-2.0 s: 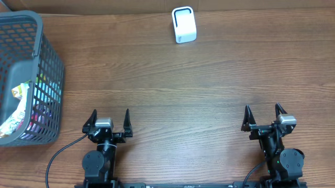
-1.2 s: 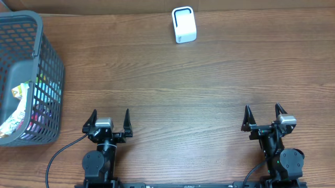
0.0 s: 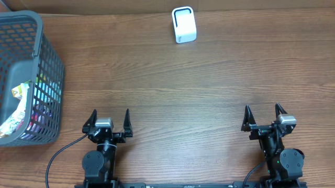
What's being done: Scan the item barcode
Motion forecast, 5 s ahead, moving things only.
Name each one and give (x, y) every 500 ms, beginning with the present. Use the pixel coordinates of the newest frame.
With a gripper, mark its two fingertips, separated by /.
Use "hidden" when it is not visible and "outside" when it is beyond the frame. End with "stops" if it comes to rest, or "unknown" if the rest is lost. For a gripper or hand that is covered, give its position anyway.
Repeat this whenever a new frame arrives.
robot's left gripper: (97, 111)/(125, 110) (97, 111)/(124, 110) (97, 111)/(124, 110) (99, 108)/(127, 109) (86, 86)/(119, 88) (48, 47)/(89, 46) (18, 41)/(57, 33) outside/(7, 47) outside/(6, 62) outside/(14, 74) (18, 97)/(31, 83)
robot's right gripper: (247, 106)/(275, 104) (247, 106)/(275, 104) (247, 106)/(275, 104) (244, 107)/(272, 104) (241, 109)/(268, 105) (239, 112)/(266, 108) (239, 112)/(266, 107) (236, 115)/(262, 109) (234, 117)/(259, 110) stops

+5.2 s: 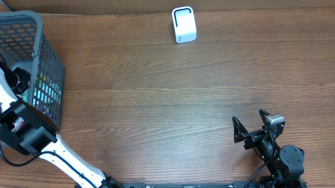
robot's left gripper: (23, 98)/(35, 86) (29, 92)/(29, 92) (13, 80)/(13, 80) (22, 96)/(33, 83) (30, 109)/(38, 96) (36, 111)/(45, 95) (43, 99)/(43, 99) (16, 71)/(16, 71) (25, 96)/(39, 74) (40, 105)/(50, 84) (43, 100)/(48, 90)

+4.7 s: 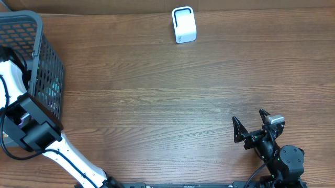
teal packet: (40, 89) (40, 89) (40, 93) (40, 94) (40, 94) (40, 94) (39, 92) (29, 71) (30, 56) (79, 73) (129, 91)
robot's left gripper: (40, 105)/(49, 84) (43, 100)/(48, 91) (27, 87)/(32, 79) (23, 93)/(35, 74) (41, 104)/(50, 86) (48, 103)/(54, 89) (49, 101)/(54, 92) (17, 74)/(24, 64) (11, 42)/(21, 32) (84, 20)/(98, 16) (146, 71)/(156, 71)

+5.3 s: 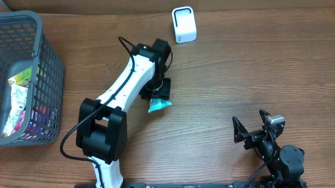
teal packet: (159, 102) (157, 111) stops
white tube with gold cap: (15, 111) (15, 111) (15, 111) (15, 111) (15, 111) (15, 111) (15, 111) (15, 111) (15, 108) (12, 91) (10, 59)
pink and purple packet: (33, 120) (33, 120) (33, 120) (33, 120) (33, 120) (33, 120) (33, 120) (34, 119) (37, 117) (42, 112) (42, 114)
robot's left gripper: (152, 99)/(164, 99) (146, 84)/(167, 84) (65, 61)/(89, 47) outside/(13, 85) (5, 117)/(18, 90) outside/(15, 83) (1, 110)/(23, 93) (18, 111)/(27, 106) (24, 106)/(26, 106) (4, 84)/(4, 83) (0, 47)/(0, 47)

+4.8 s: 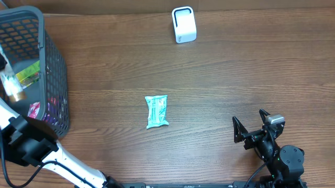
white tube with gold cap: (9, 74) (13, 37) (94, 39) (157, 77) (189, 97) (185, 100) (189, 101) (204, 102) stops
robot's left gripper: (1, 60)/(1, 60) (4, 19)/(4, 19) (97, 33)/(97, 33) (159, 68)/(159, 68) (191, 85)/(191, 85) (178, 92)/(194, 90) (159, 62)/(174, 59) (85, 24)/(102, 13) (1, 59)/(13, 38) (9, 75)/(17, 50) (15, 80)/(23, 56)

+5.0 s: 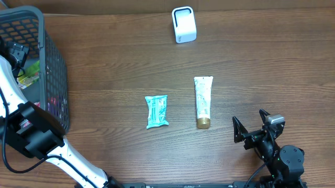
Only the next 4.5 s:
green and yellow packet: (28, 75) (28, 75) (28, 75) (28, 75) hidden hidden hidden hidden (7, 51) (7, 34)
robot's left gripper: (15, 80)/(23, 56) (19, 83)/(27, 59) (27, 87)/(29, 63) (24, 84)/(25, 60) (32, 86)/(33, 67) (42, 90)/(45, 79) (38, 90)/(44, 75) (38, 85)/(41, 80) (13, 63)/(16, 58) outside

